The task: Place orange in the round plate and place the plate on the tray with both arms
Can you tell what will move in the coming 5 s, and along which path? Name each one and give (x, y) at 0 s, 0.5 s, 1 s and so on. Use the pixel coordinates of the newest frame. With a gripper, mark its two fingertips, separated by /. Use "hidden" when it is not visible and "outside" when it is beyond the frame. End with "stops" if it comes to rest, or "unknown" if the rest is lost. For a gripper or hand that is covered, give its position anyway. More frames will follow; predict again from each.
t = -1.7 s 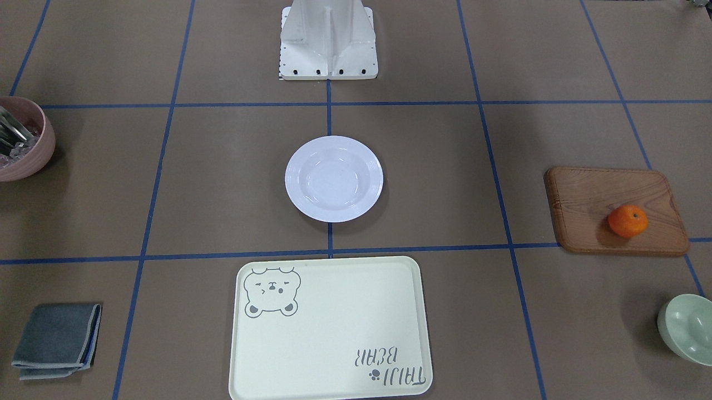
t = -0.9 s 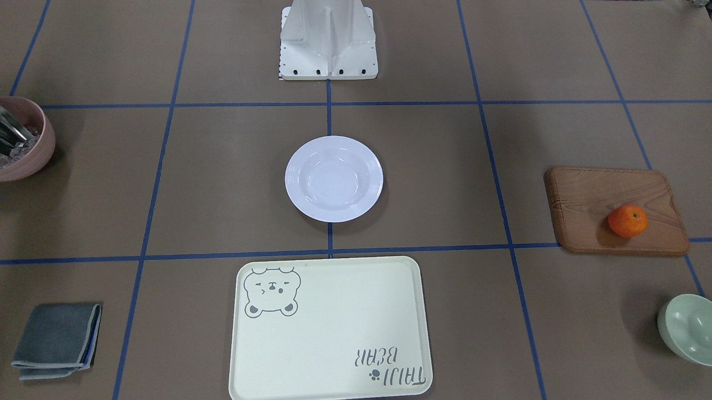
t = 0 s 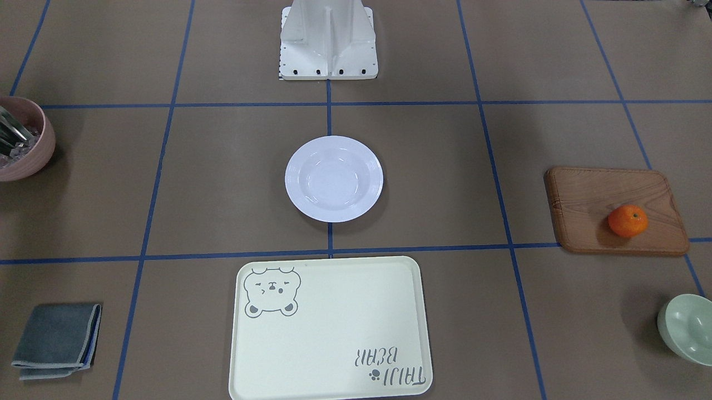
orange: (627, 221) (627, 221) (627, 221) (627, 221) (626, 222) (623, 223) (621, 224) (538, 207) (428, 184) (339, 167) (330, 173)
robot's left gripper: outside outside/(689, 165) (697, 200)/(652, 194) (671, 216)/(631, 213) (650, 216)/(612, 215) (645, 216)/(608, 215) (633, 219)/(604, 218) (590, 219)/(563, 219) (438, 178)/(411, 181) (347, 160)/(318, 163) (345, 166)/(316, 170)

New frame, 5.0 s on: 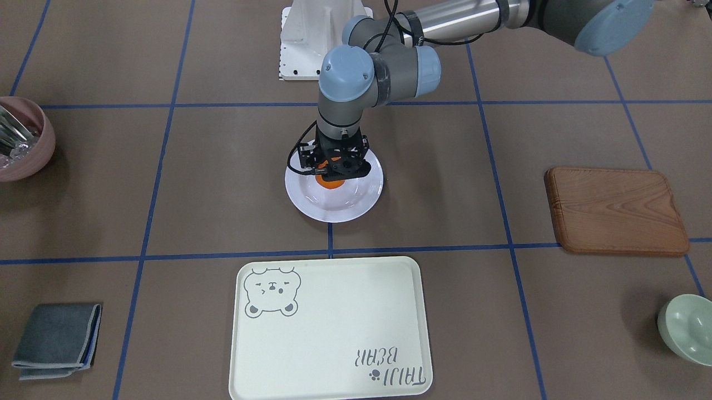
robot's left gripper: (344, 166)/(316, 169) (344, 166)/(316, 170) (344, 169)/(315, 172) (354, 166)/(316, 169) (404, 161)/(366, 161) (463, 170)/(424, 169) (487, 175)/(448, 174) stops
robot's right gripper: outside outside outside (17, 190)/outside (125, 189)/(86, 198) (229, 170)/(198, 176) (268, 153)/(246, 162) (275, 153)/(260, 162) (296, 154)/(279, 161) (311, 158)/(293, 164) (317, 158)/(300, 163)

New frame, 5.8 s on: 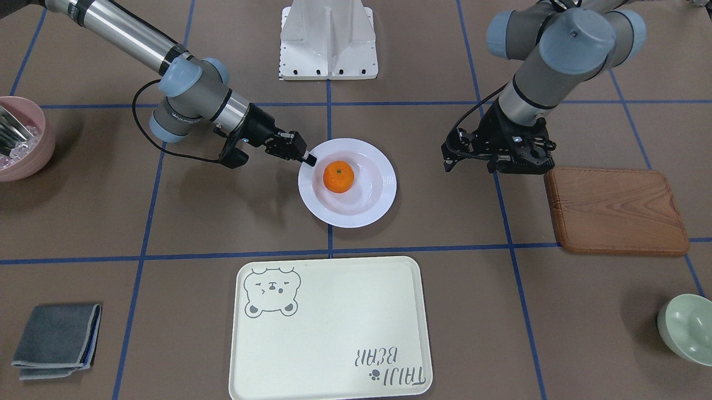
orange: (338, 177) (349, 185) (356, 199) (353, 227) (349, 263) (345, 301) (340, 339) (338, 346) stops
round white plate: (347, 182) (348, 185) (347, 193) (339, 214) (337, 249) (336, 285) (334, 321) (333, 330) stops
robot's left gripper: (487, 170)/(448, 168) (487, 169)/(448, 167) (490, 169)/(450, 167) (491, 167)/(451, 166) (496, 162)/(455, 161) (498, 160)/(457, 158) (497, 160)/(457, 158) (497, 160)/(457, 158) (501, 161)/(460, 159) (515, 164)/(475, 163) (563, 171)/(520, 168)
robot's right gripper: (313, 161)/(311, 162) (317, 159)/(316, 160) (315, 162)/(314, 162) (307, 178)/(307, 179) (311, 232)/(311, 232) (320, 273)/(320, 272) (320, 282)/(319, 280) (301, 252)/(297, 248) (272, 220)/(261, 220) (177, 247)/(153, 246) (33, 248)/outside

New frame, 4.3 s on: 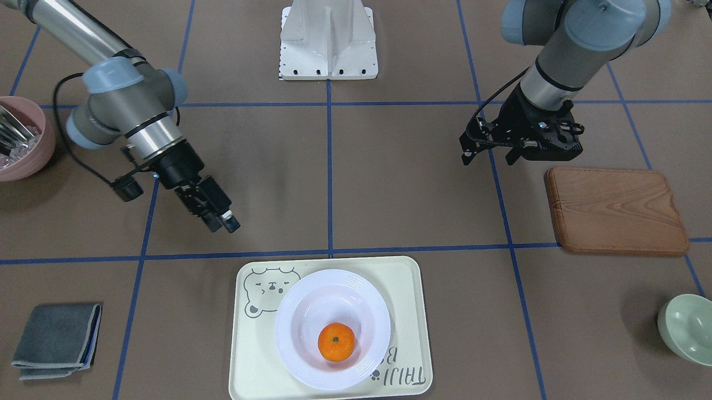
robot's left gripper: (506, 162)/(466, 161) (530, 167)/(489, 166) (616, 172)/(571, 167) outside/(679, 158) outside/(700, 148) outside/(692, 145) outside/(690, 146) outside/(690, 149) stops
robot's right gripper: (234, 229)/(217, 229) (98, 253)/(65, 255) outside outside outside outside outside outside outside outside outside

